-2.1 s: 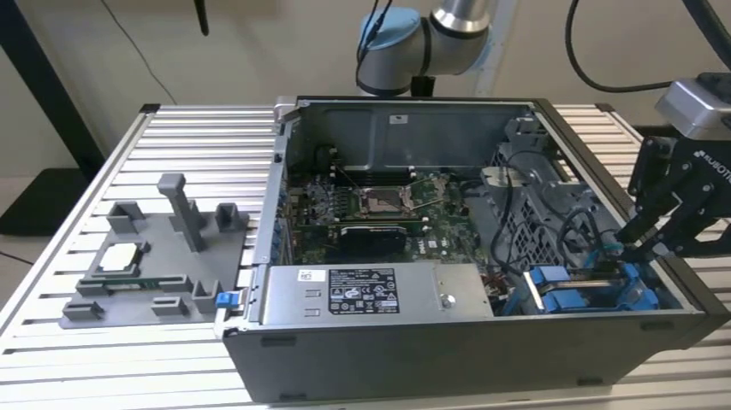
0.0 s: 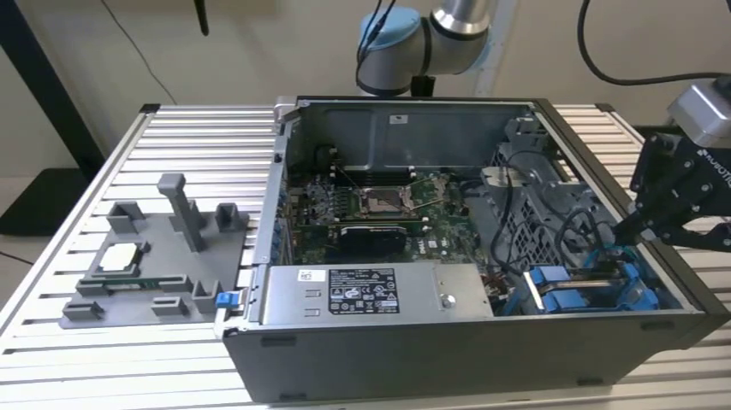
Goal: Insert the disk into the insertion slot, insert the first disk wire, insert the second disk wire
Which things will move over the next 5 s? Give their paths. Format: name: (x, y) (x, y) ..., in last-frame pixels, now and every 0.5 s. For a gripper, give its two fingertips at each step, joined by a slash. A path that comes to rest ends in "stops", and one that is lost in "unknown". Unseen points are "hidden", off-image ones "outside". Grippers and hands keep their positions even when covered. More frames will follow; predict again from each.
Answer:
gripper: (626, 238)/(626, 238) (625, 238)/(625, 238) (628, 231)/(628, 231) (623, 225)/(623, 225) (612, 222)/(612, 222) (592, 222)/(592, 222) (582, 226)/(582, 226) (577, 231)/(577, 231) (577, 231)/(577, 231) (577, 234)/(577, 234) (576, 239)/(576, 239)

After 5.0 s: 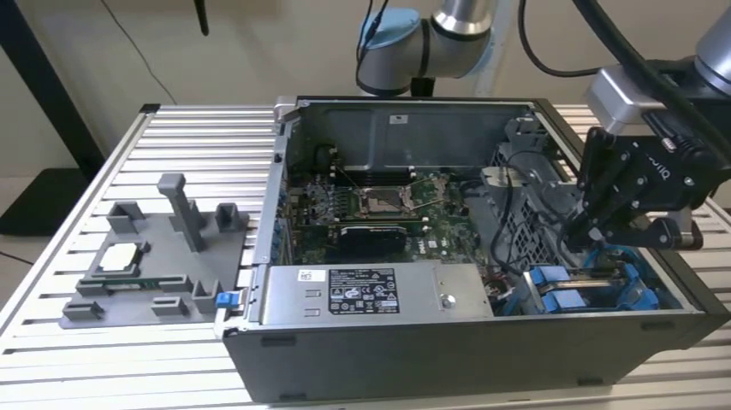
gripper: (576, 239)/(576, 239) (577, 246)/(577, 246) (580, 253)/(580, 253) (587, 256)/(587, 256) (594, 259)/(594, 259) stops

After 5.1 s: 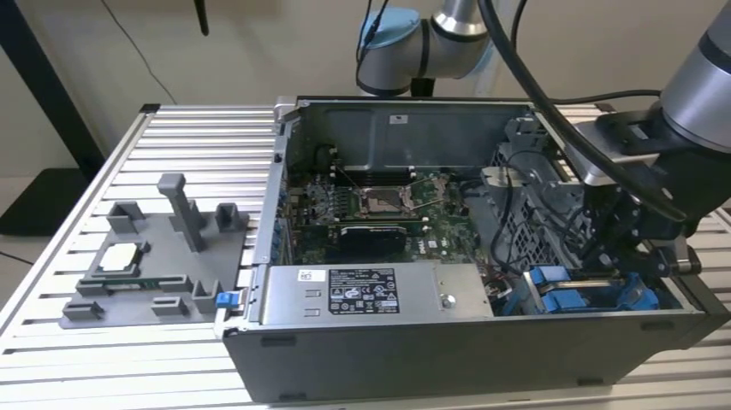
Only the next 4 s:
gripper: (591, 263)/(591, 263) (590, 263)/(590, 263) (588, 266)/(588, 266) (576, 232)/(611, 295) (581, 216)/(624, 290) (585, 210)/(630, 283) (589, 204)/(635, 278) (593, 197)/(641, 272) (596, 192)/(645, 267)

